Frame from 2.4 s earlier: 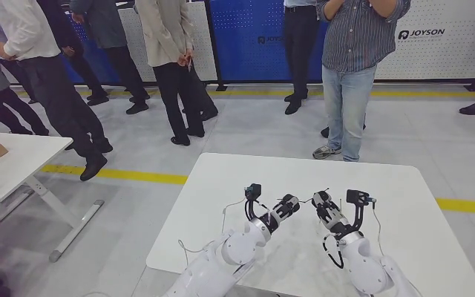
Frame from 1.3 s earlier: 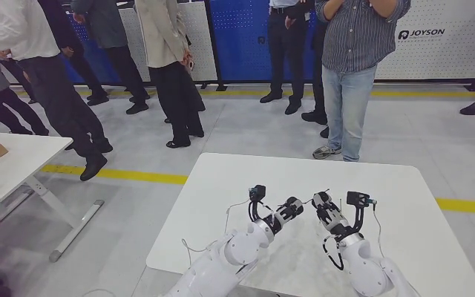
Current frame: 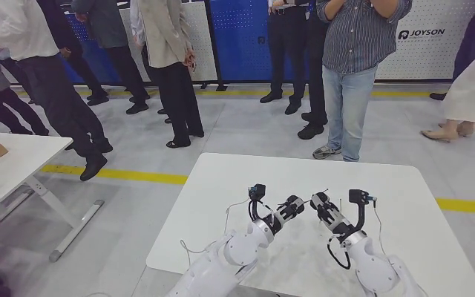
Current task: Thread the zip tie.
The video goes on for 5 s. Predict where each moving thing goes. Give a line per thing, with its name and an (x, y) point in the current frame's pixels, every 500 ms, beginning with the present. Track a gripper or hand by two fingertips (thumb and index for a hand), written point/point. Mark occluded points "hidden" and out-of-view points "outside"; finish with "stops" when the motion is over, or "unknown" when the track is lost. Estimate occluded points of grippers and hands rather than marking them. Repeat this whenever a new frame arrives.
robot's left gripper: (302, 198)/(302, 198) (302, 198)/(303, 198) (304, 198)/(304, 198) (304, 198)/(304, 198) (298, 200)/(309, 195) (304, 196)/(304, 196) (304, 195)/(304, 195) (305, 195)/(305, 195) (308, 196)/(308, 196) (308, 197)/(308, 197) (302, 199)/(313, 194)
robot's right gripper: (311, 195)/(312, 195) (309, 194)/(323, 197) (316, 194)/(316, 194) (315, 194)/(316, 194) (318, 193)/(318, 193) (317, 193)/(317, 193) (311, 193)/(323, 195) (317, 192)/(318, 193) (316, 193)/(316, 193) (317, 195)/(317, 195) (320, 194)/(320, 194)

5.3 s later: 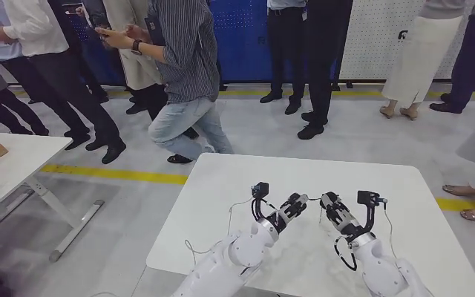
robot's left gripper: (303, 196)/(309, 193) (307, 196)/(307, 196) (304, 191)/(305, 191) (301, 187)/(301, 187) (303, 189)/(303, 189) (304, 190)/(304, 190) (306, 192)/(306, 192) (307, 193)/(307, 193) stops
robot's right gripper: (321, 194)/(321, 194) (321, 194)/(321, 194) (318, 200)/(339, 203) (318, 203)/(345, 204) (314, 208)/(342, 205) (309, 207)/(335, 206) (308, 204)/(323, 203) (310, 200)/(319, 199) (311, 200)/(316, 199) (313, 200)/(313, 200) (313, 201)/(313, 201)

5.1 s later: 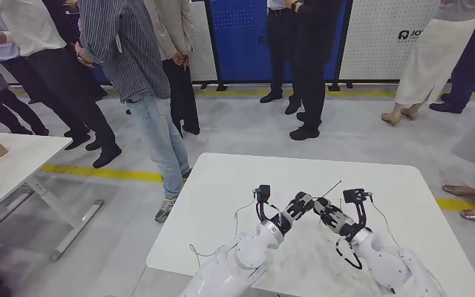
black zip tie: (305, 198) (304, 197) (306, 198) (306, 199) (307, 199) (306, 198) (306, 197) (306, 196) (303, 194) (297, 191) (295, 191)
black zip tie: (330, 190) (330, 193) (332, 195) (329, 196) (324, 197) (320, 198) (316, 199) (312, 200) (306, 198) (299, 194) (296, 195)
robot's left gripper: (311, 194)/(311, 193) (310, 193)/(310, 193) (311, 194)/(311, 194) (311, 195)/(311, 195) (312, 195)/(312, 195) (313, 194)/(313, 194) (313, 192)/(313, 192) (313, 192)/(313, 192) (313, 192)/(313, 192) (301, 185)/(301, 184) (297, 187)/(297, 187)
robot's right gripper: (313, 202)/(313, 201) (310, 202)/(314, 202) (311, 200)/(318, 199) (314, 199)/(314, 199) (312, 201)/(312, 201) (310, 202)/(310, 202) (310, 203)/(310, 203) (309, 203)/(310, 203) (309, 204)/(310, 204) (310, 200)/(321, 199) (334, 197)/(350, 202)

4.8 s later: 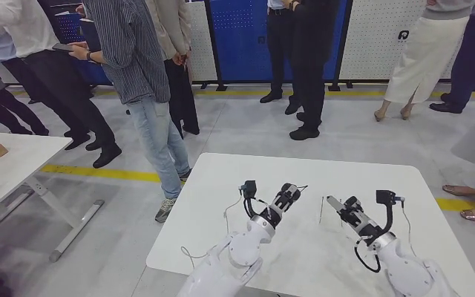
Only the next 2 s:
black zip tie: (294, 189) (292, 192) (280, 190) stops
black zip tie: (295, 192) (294, 196) (281, 191) stops
robot's left gripper: (296, 184)/(296, 184) (296, 187)/(296, 187) (280, 183)/(281, 183) stops
robot's right gripper: (327, 198)/(345, 200) (334, 197)/(350, 202) (390, 187)/(385, 202) stops

